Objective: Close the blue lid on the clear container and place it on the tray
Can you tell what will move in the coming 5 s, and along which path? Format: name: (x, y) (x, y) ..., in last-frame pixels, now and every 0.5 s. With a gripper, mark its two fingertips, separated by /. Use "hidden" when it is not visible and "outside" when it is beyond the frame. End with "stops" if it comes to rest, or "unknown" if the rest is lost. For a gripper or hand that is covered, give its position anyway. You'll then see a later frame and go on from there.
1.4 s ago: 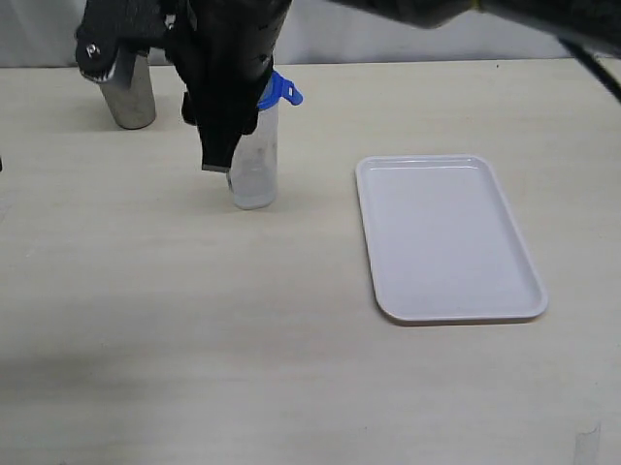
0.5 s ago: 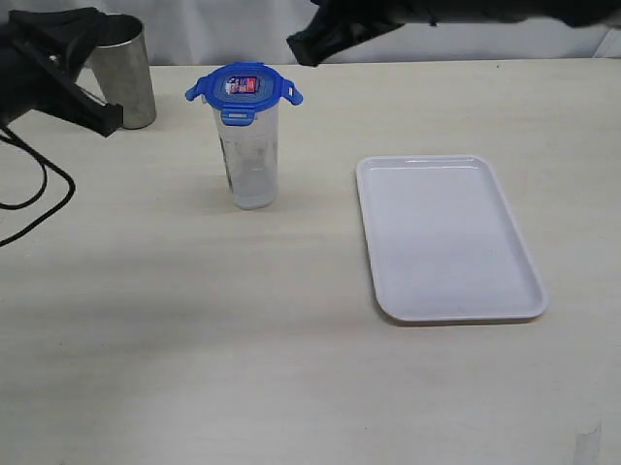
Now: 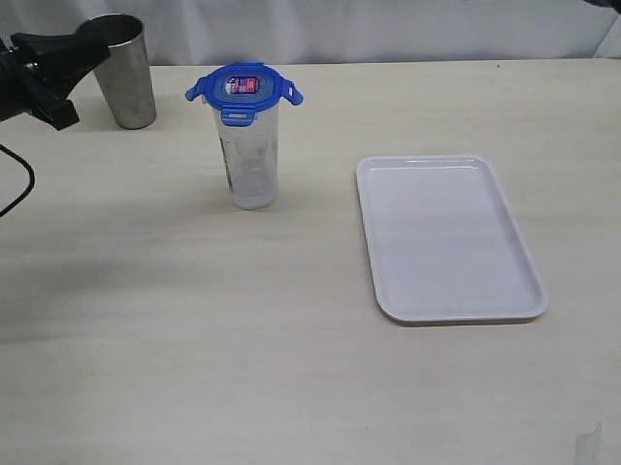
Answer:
robot's left gripper: (111, 48)/(111, 48) (148, 45)/(148, 45) (184, 65)/(184, 65) (199, 83)/(199, 83) (206, 94)/(206, 94) (197, 75)/(197, 75) (201, 79)/(201, 79) (203, 85)/(203, 85) stops
robot's right gripper: outside (340, 10)/(342, 8) (308, 117)/(308, 115) (296, 120)/(297, 117) (302, 121)/(303, 119) (296, 132)/(297, 130) (293, 119)/(294, 116) (282, 120)/(283, 118) (279, 129)/(280, 127) (281, 113)/(282, 111) (282, 110)/(284, 108)

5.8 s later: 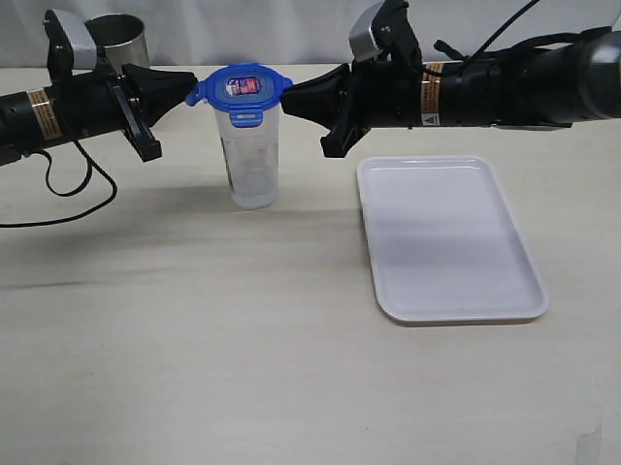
robot's right gripper: (282, 100)/(284, 98) (281, 99)/(283, 97) (288, 82)/(290, 79) (294, 66)/(296, 64) (288, 70)/(290, 68) (286, 75)/(288, 73) (284, 75)/(286, 74) (284, 78)/(286, 76) (284, 78)/(286, 76) (284, 78)/(286, 76) (296, 47)/(299, 45)

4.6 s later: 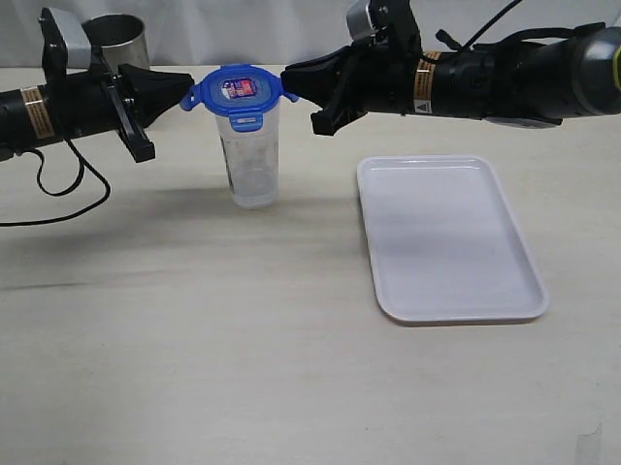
robot's left gripper: (196, 86)/(196, 86) (196, 83)/(196, 83) (191, 72)/(191, 72) (177, 84)/(177, 84) (190, 84)/(190, 84) (189, 77)/(189, 77) stops
robot's right gripper: (284, 77)/(286, 75) (289, 69)/(290, 66) (284, 108)/(285, 105) (284, 104)/(285, 101) (280, 45)/(283, 43) outside (235, 15)/(238, 12) (232, 72)/(234, 69) (233, 83)/(235, 81) (244, 81)/(246, 78) (243, 83)/(245, 81)

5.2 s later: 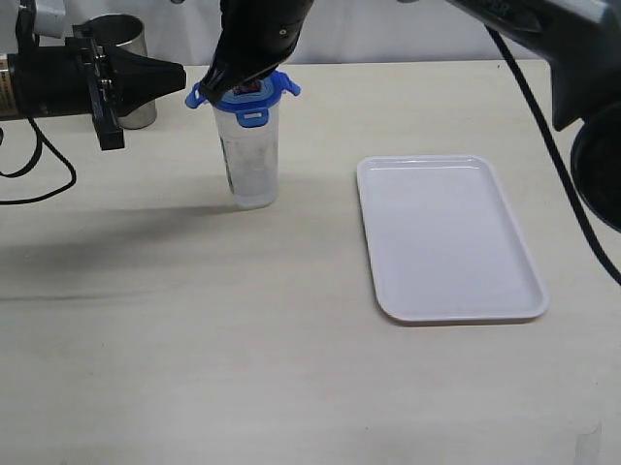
blue clip-lock lid: (244, 90) (244, 90) (244, 90) (244, 90) (244, 90) (244, 90) (244, 91) (245, 94) (237, 97) (236, 98) (230, 95)
robot's left gripper: (189, 79)/(189, 79) (185, 80)/(185, 80) (170, 98)/(170, 98) (175, 134)/(194, 161) (224, 114)/(260, 168) (253, 107)/(292, 159) (254, 117)/(284, 154) (256, 120)/(285, 156) (255, 124)/(281, 160) stops
robot's right gripper: (243, 86)/(246, 84) (238, 91)/(240, 88) (237, 91)/(239, 89) (237, 91)/(239, 89) (237, 91)/(239, 89) (237, 91)/(239, 89) (237, 92)/(239, 90) (207, 89)/(231, 59) (241, 94)/(244, 60) (246, 133)/(248, 101) (247, 138)/(247, 104)

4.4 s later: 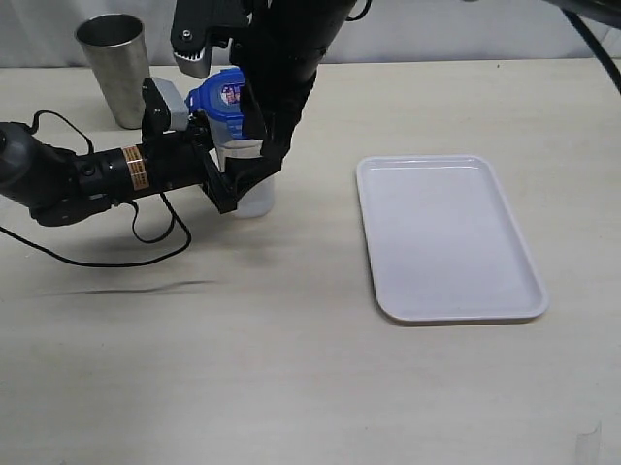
clear plastic container: (244, 153) (239, 150) (233, 147) (231, 145) (241, 150) (245, 151) (245, 151) (242, 150) (240, 149) (239, 149) (242, 155)
blue clip-lock lid: (237, 98) (230, 95) (224, 93) (222, 91) (233, 92) (239, 94) (238, 95) (234, 96) (230, 97) (229, 101) (244, 138)
robot's left gripper: (256, 125)/(281, 162) (255, 124)/(281, 160) (245, 119)/(273, 151) (241, 115)/(270, 146) (253, 124)/(278, 159) (253, 124)/(278, 159) (253, 124)/(278, 159) (252, 124)/(277, 158) (248, 123)/(274, 156) (250, 121)/(274, 159) (260, 125)/(274, 180)
robot's right gripper: (248, 136)/(250, 104) (247, 138)/(248, 105) (246, 140)/(245, 107) (246, 125)/(247, 92) (213, 121)/(230, 83) (277, 39)/(312, 33) (249, 93)/(279, 94) (242, 103)/(270, 108) (231, 108)/(254, 116) (241, 107)/(271, 103) (255, 87)/(263, 46)

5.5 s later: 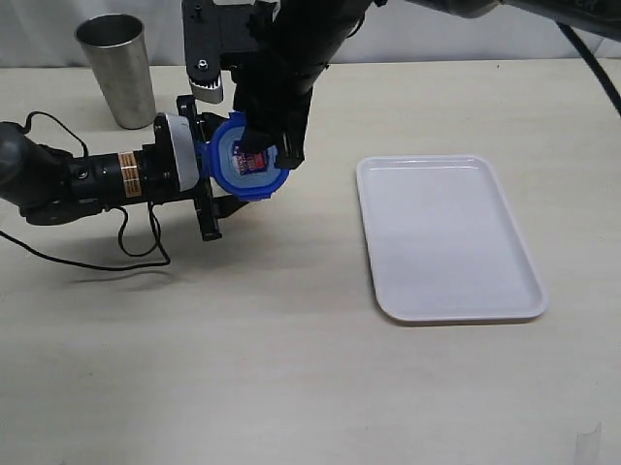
clear plastic container: (243, 165) (241, 166) (242, 169) (238, 155) (239, 149) (233, 154) (231, 157) (232, 157) (232, 161) (226, 159) (230, 156)
blue clip-lock lid: (246, 159) (245, 165) (246, 171) (243, 140) (235, 104) (247, 104) (252, 107) (254, 106) (259, 108) (252, 103) (247, 102)
robot's left gripper: (264, 132)/(274, 188) (260, 131)/(269, 189) (259, 132)/(267, 191) (250, 120)/(269, 177) (249, 117)/(273, 155) (253, 136)/(272, 175) (249, 133)/(269, 172) (248, 132)/(269, 170) (249, 135)/(269, 174) (244, 132)/(265, 170) (247, 130)/(267, 168)
robot's right gripper: (246, 154)/(241, 113) (245, 169)/(240, 139) (247, 177)/(242, 150) (241, 133)/(241, 105) (241, 66)/(252, 54) (281, 107)/(284, 105) (234, 81)/(259, 69) (199, 108)/(234, 95) (217, 118)/(252, 103) (216, 128)/(232, 113) (205, 112)/(218, 96)

